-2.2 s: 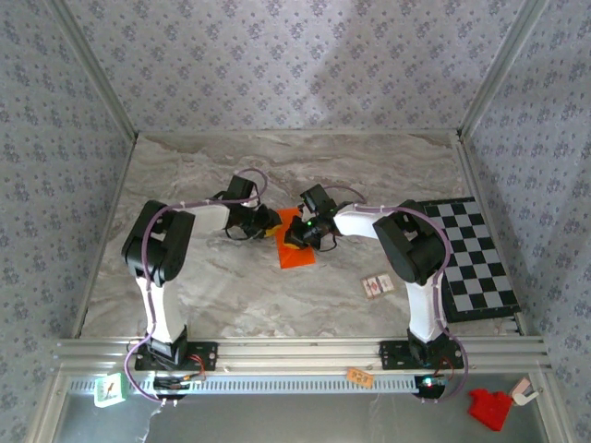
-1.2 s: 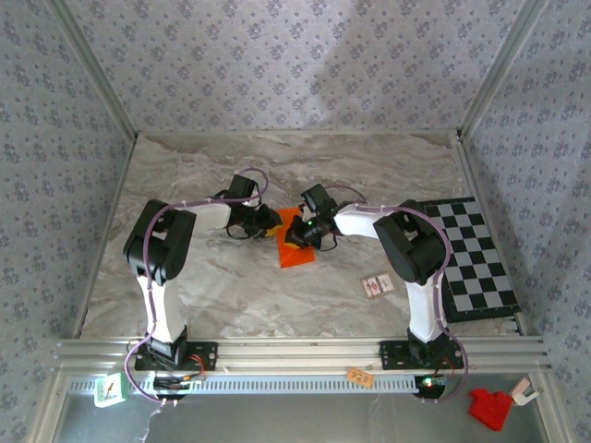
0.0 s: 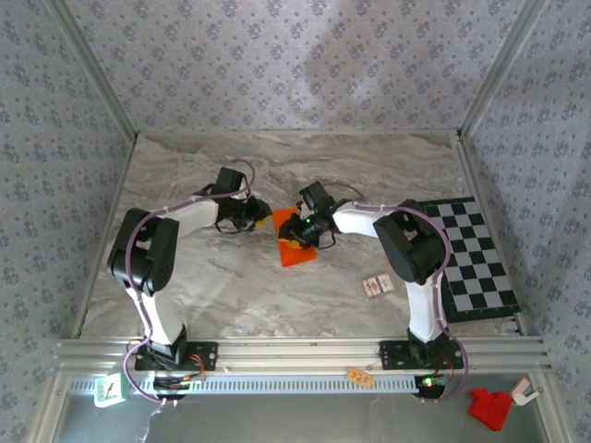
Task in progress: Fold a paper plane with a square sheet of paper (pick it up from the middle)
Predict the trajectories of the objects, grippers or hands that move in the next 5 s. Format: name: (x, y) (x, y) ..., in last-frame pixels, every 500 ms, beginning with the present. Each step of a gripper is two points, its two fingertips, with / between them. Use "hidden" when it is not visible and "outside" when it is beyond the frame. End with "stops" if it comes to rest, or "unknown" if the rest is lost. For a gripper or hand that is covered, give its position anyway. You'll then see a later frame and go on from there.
robot's left gripper: (265, 222)/(271, 217) (270, 232)/(273, 229) (280, 238)/(280, 237) (282, 239)/(282, 239) (281, 242)/(281, 242) (281, 241)/(282, 241) (280, 232)/(283, 230) (285, 248)/(288, 247) (286, 256)/(287, 256) (285, 259)/(285, 259) (283, 260)/(283, 260)
robot's right gripper: (281, 239)/(289, 244) (285, 242)/(288, 244) (288, 244)/(288, 244) stops

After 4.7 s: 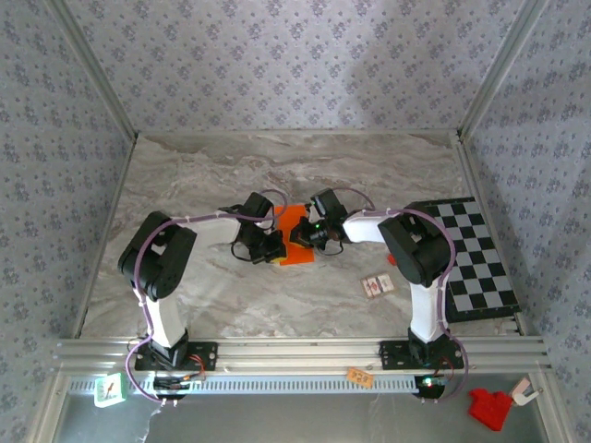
robot's left gripper: (284, 259)/(285, 259) (278, 264)/(278, 264) (283, 250)/(283, 250) (283, 256)/(283, 256) (283, 255)/(283, 255) (284, 254)/(284, 253) stops
robot's right gripper: (292, 241)/(292, 241) (292, 241)/(292, 241) (292, 241)/(292, 241) (292, 240)/(293, 240) (297, 238)/(299, 239) (300, 238)/(301, 238) (299, 237)/(301, 238) (300, 236)/(302, 236) (295, 240)/(296, 240) (313, 232)/(313, 232) (312, 228)/(312, 229)

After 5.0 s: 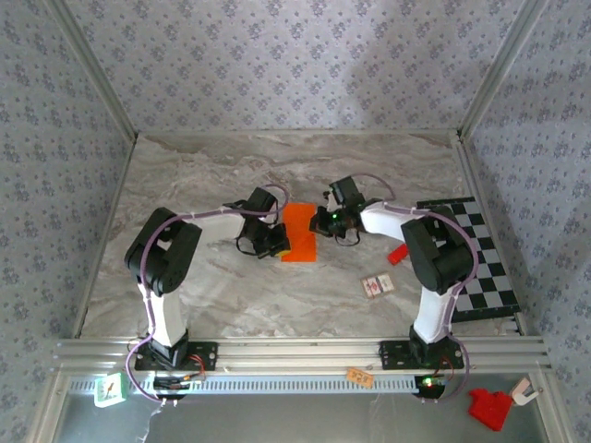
robot's left gripper: (288, 252)/(288, 252) (289, 251)/(290, 251) (295, 247)/(295, 247) (292, 252)/(292, 252) (283, 261)/(283, 261) (288, 229)/(294, 227) (291, 229)/(293, 228) (287, 234)/(289, 232) stops
robot's right gripper: (311, 229)/(312, 229) (303, 238)/(304, 238) (304, 237)/(304, 237) (304, 237)/(305, 238) (304, 234)/(306, 235) (305, 223)/(314, 228) (306, 225)/(315, 231) (303, 230)/(313, 236) (302, 232)/(311, 238) stops

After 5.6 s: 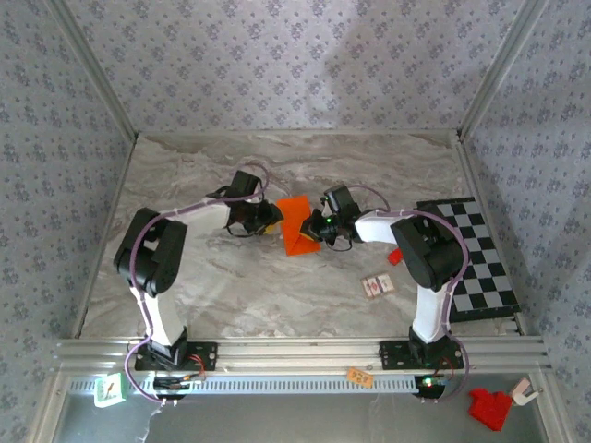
orange folded paper: (297, 225) (298, 219) (288, 197) (282, 197) (276, 196) (270, 196) (253, 206) (258, 220) (260, 222) (266, 224) (273, 226)
robot's left gripper: (274, 226)/(281, 221) (268, 229)/(278, 217) (277, 217)/(285, 196) (281, 210)/(284, 197) (282, 203)/(283, 201) (267, 204)/(268, 203) (244, 210)/(246, 210) (268, 229)/(280, 230) (240, 217)/(257, 207) (219, 230)/(237, 214) (223, 230)/(241, 213)
robot's right gripper: (301, 231)/(302, 232) (299, 220)/(299, 220) (293, 198)/(293, 198) (293, 195)/(293, 195) (295, 195)/(296, 198) (319, 197)/(328, 203) (330, 202)/(342, 208) (332, 205)/(344, 211) (301, 218)/(314, 221) (258, 228)/(269, 230) (274, 239)/(284, 239)

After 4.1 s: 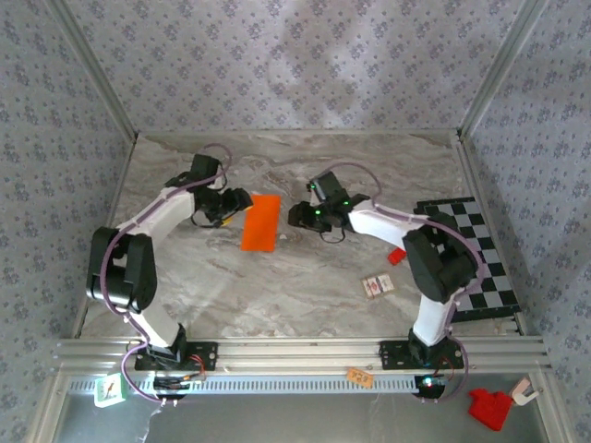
orange folded paper: (260, 222) (268, 224) (275, 226) (281, 228) stops
robot's left gripper: (233, 219)/(250, 207) (218, 230)/(237, 213) (225, 231)/(242, 214) (243, 243)/(259, 228) (256, 247)/(265, 238) (261, 252)/(269, 246) (265, 254)/(272, 249) (268, 250)/(279, 242) (269, 238)/(277, 230) (271, 238)/(275, 234) (271, 236)/(273, 234)
robot's right gripper: (291, 220)/(303, 223) (258, 230)/(269, 231) (278, 239)/(288, 240) (279, 226)/(290, 229) (282, 233)/(292, 235) stops

